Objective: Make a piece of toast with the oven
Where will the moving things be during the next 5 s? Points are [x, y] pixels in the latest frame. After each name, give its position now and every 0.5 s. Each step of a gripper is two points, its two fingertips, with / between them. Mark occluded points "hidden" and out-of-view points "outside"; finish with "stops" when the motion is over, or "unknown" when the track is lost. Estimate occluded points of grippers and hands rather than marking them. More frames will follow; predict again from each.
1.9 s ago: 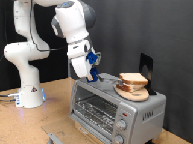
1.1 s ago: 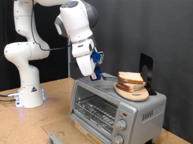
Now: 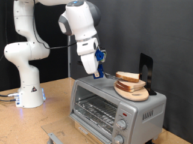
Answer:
metal spatula with blue grip block: [103, 74] [103, 75] [104, 74] [105, 74] [108, 74] [109, 73] [110, 73] [108, 73] [107, 73] [105, 72] [104, 70]
slice of white bread: [128, 76] [127, 76] [127, 76] [127, 76] [127, 76] [128, 74] [128, 71] [127, 71] [126, 73] [126, 75] [126, 77]
gripper: [98, 75]/[99, 72] [96, 76]/[97, 73] [97, 76]/[98, 73] [100, 75]/[100, 72] [102, 76]/[103, 73] [105, 74]/[105, 71] [104, 75]/[104, 71] [103, 75]/[103, 72] [101, 75]/[101, 72] [98, 74]/[99, 71] [98, 76]/[100, 72]

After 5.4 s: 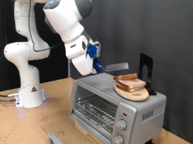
metal spatula with blue grip block: [102, 67] [93, 66] [91, 69] [94, 71] [97, 73] [99, 74] [100, 73] [100, 73] [99, 74] [97, 72] [97, 71]
gripper: [95, 70]/[95, 67] [84, 69]/[84, 65] [86, 72]/[85, 69] [89, 73]/[89, 70] [93, 76]/[93, 72] [95, 78]/[95, 75] [96, 76]/[97, 73] [97, 76]/[97, 73] [96, 77]/[95, 73] [93, 75]/[92, 71] [93, 73]/[93, 70]

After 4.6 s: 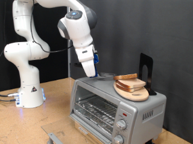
metal spatula with blue grip block: [96, 71] [97, 71] [98, 71] [98, 71] [99, 70] [99, 69] [100, 70] [103, 70] [104, 71] [107, 71] [108, 72]
slice of white bread: [125, 78] [126, 77] [127, 77] [128, 77] [128, 77] [128, 76] [128, 76] [129, 76] [130, 77] [131, 77] [133, 78]
gripper: [93, 74]/[92, 71] [93, 73]/[93, 70] [93, 74]/[93, 71] [94, 73]/[94, 70] [94, 72]/[94, 69] [95, 71]/[95, 68] [96, 72]/[96, 69] [99, 73]/[99, 69] [99, 73]/[99, 70] [102, 74]/[102, 71] [104, 74]/[104, 71]

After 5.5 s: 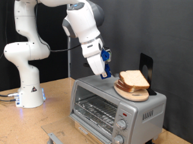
metal spatula with blue grip block: [109, 73] [109, 76] [110, 79] [112, 80] [112, 80] [112, 77] [109, 75] [105, 70] [99, 63] [94, 71] [89, 79]
gripper: [105, 74]/[105, 72] [104, 78]/[104, 75] [106, 81]/[105, 78] [109, 81]/[109, 79] [110, 81]/[109, 79] [110, 79]/[109, 78] [107, 76]/[106, 75] [102, 73]/[101, 72] [94, 63]/[94, 61] [84, 70]/[85, 68] [81, 79]/[82, 76]

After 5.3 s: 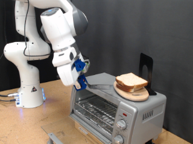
metal spatula with blue grip block: [86, 84] [93, 88] [97, 86] [98, 86] [95, 86] [93, 86] [94, 85] [94, 84] [94, 84] [95, 84] [96, 82]
gripper: [80, 86]/[81, 83] [86, 90]/[87, 87] [91, 89]/[92, 86] [91, 89]/[92, 86] [88, 90]/[89, 87] [86, 90]/[87, 86] [86, 88]/[87, 85] [88, 87]/[88, 84] [88, 87]/[89, 84] [88, 87]/[89, 84] [89, 85]/[90, 82]

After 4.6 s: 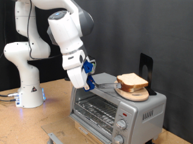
metal spatula with blue grip block: [95, 84] [96, 82] [98, 80] [100, 77] [101, 75] [102, 73] [105, 73] [106, 75] [108, 75] [111, 75] [114, 75]
slice of white bread: [132, 81] [133, 80] [134, 80] [135, 78] [134, 78] [133, 77] [134, 77] stops
gripper: [88, 87]/[89, 84] [89, 85]/[90, 82] [91, 84]/[92, 81] [95, 80]/[95, 77] [92, 80]/[92, 77] [96, 75]/[97, 72] [101, 73]/[102, 70] [101, 77]/[101, 74] [102, 77]/[103, 74] [105, 77]/[106, 74] [109, 77]/[110, 74]

